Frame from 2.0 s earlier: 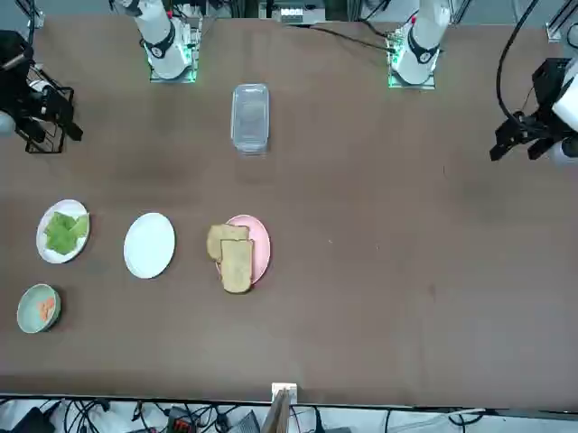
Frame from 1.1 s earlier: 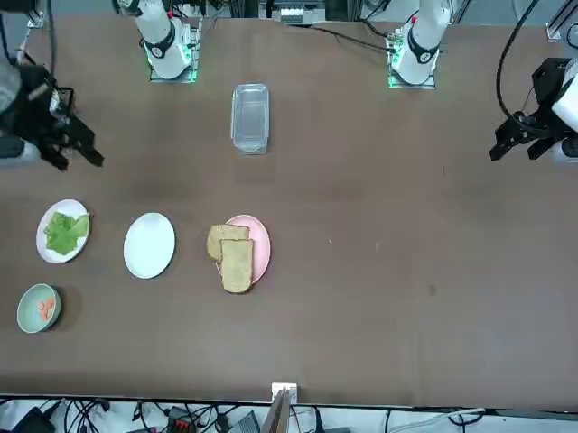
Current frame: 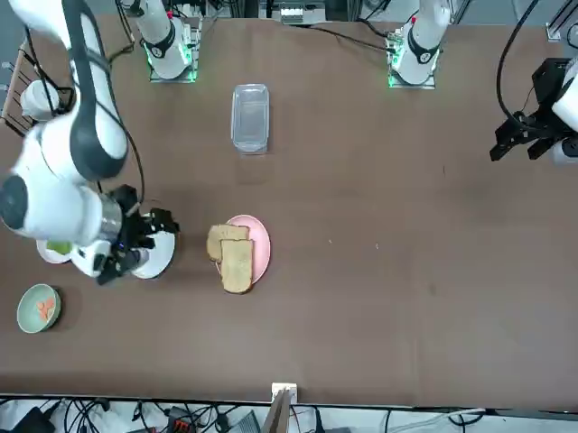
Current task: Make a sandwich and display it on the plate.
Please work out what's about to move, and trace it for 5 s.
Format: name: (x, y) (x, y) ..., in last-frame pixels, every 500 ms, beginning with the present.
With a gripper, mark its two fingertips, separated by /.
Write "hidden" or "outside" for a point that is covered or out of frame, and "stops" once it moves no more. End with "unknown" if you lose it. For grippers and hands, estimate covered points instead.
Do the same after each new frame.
left gripper: (178, 229)/(154, 244) (201, 242)/(183, 259) (210, 264)/(193, 281) (227, 275)/(212, 292) (230, 276)/(217, 292) (231, 278)/(219, 293) (232, 281)/(220, 296) (234, 282)/(222, 296) (234, 282)/(224, 295) (235, 282)/(226, 294) (236, 282)/(228, 293)

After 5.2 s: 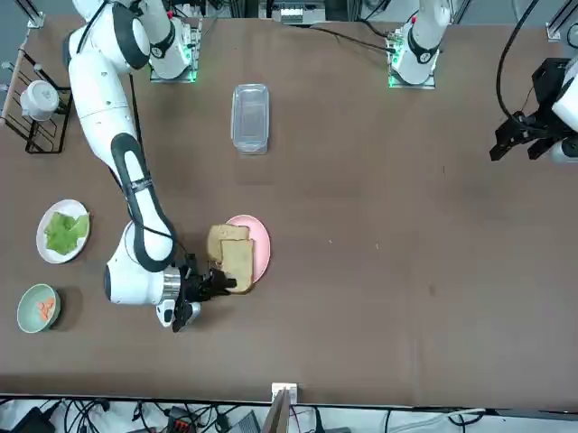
slice of bread: (237, 266) (237, 266) (227, 265) (217, 265) (198, 267) (159, 267) (131, 266) (126, 252) (130, 232) (139, 233) (148, 241)
left gripper: (237, 282)/(229, 292) (236, 284)/(232, 290) (226, 281)/(223, 287) (217, 278)/(213, 285) (198, 280)/(196, 286) (155, 284)/(152, 289) (121, 285)/(118, 290) (113, 268)/(111, 272) (119, 247)/(116, 251) (126, 247)/(124, 251) (134, 254)/(131, 258)

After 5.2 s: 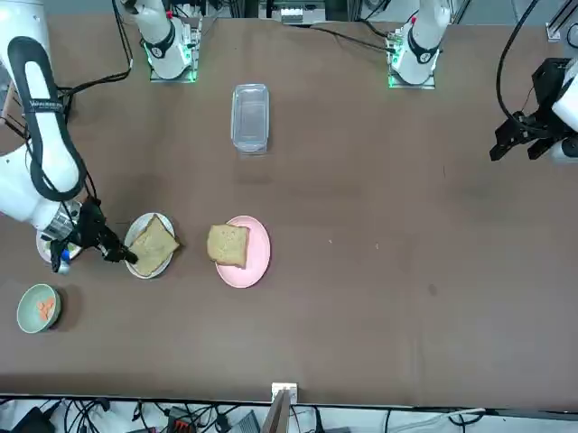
left gripper: (137, 258)/(135, 262) (136, 262)/(133, 266) (134, 263)/(131, 267) (134, 262)/(131, 266) (134, 262)/(129, 267) (119, 264)/(115, 269) (99, 267)/(95, 271) (81, 272)/(77, 276) (71, 282)/(66, 289) (68, 292)/(59, 298) (69, 299)/(56, 301)

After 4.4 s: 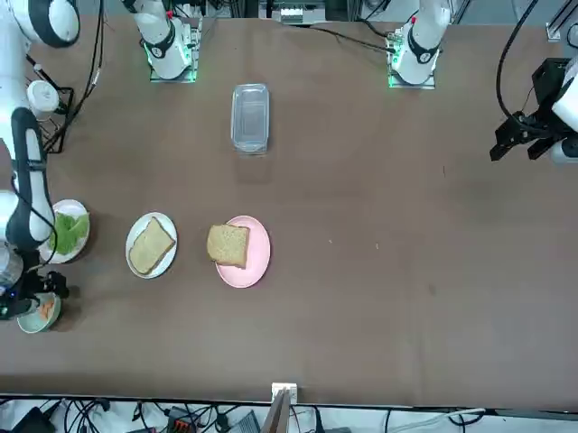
green bowl: (39, 309) (39, 309) (35, 310) (30, 300) (84, 272) (131, 253) (145, 240) stops
pink ham slices: (45, 309) (45, 309) (42, 310) (35, 300) hidden hidden hidden hidden hidden hidden hidden
left gripper: (67, 290)/(60, 297) (71, 299)/(56, 300) (61, 301)/(56, 303) (57, 290)/(52, 292) (107, 267)/(103, 270) (144, 252)/(141, 254) (158, 241)/(155, 243) (152, 241)/(151, 243) (148, 240)/(146, 242) (143, 239)/(142, 242) (139, 240)/(138, 243)

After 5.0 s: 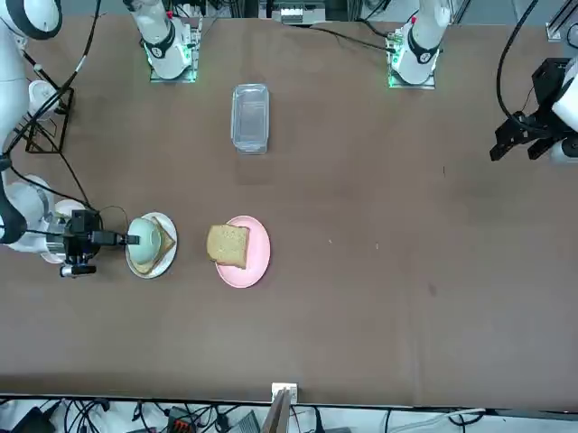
green bowl: (144, 241) (140, 238) (135, 238) (118, 246) (87, 275) (52, 300) (41, 309) (37, 313) stops
left gripper: (139, 240)/(138, 243) (134, 236)/(133, 240) (129, 235)/(128, 239) (115, 241)/(114, 245) (98, 265)/(95, 268) (76, 288)/(71, 291) (67, 297)/(62, 300) (64, 303)/(59, 305) (59, 299)/(50, 297) (46, 271)/(38, 268) (54, 235)/(47, 231)

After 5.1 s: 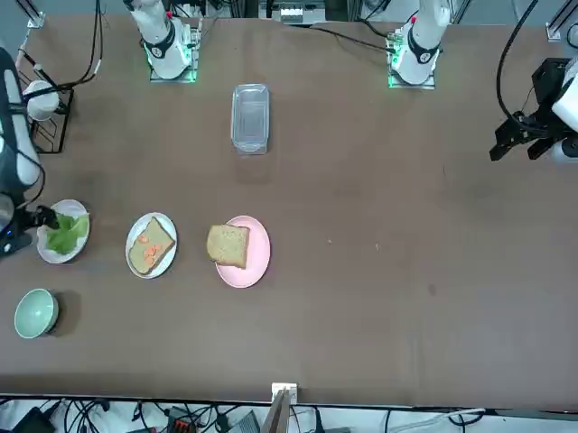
lettuce leaf: (65, 232) (65, 232) (65, 232) (65, 233) (57, 230) (49, 226) (44, 237) (83, 250) (120, 262) (142, 263) (144, 257)
left gripper: (58, 226)/(51, 222) (72, 215)/(63, 213) (72, 217)/(63, 215) (72, 218)/(68, 217) (58, 220)/(54, 219) (44, 221)/(41, 221) (42, 229)/(39, 230) (78, 242)/(74, 244) (114, 255)/(111, 256) (136, 257)/(133, 258) (139, 251)/(136, 253)

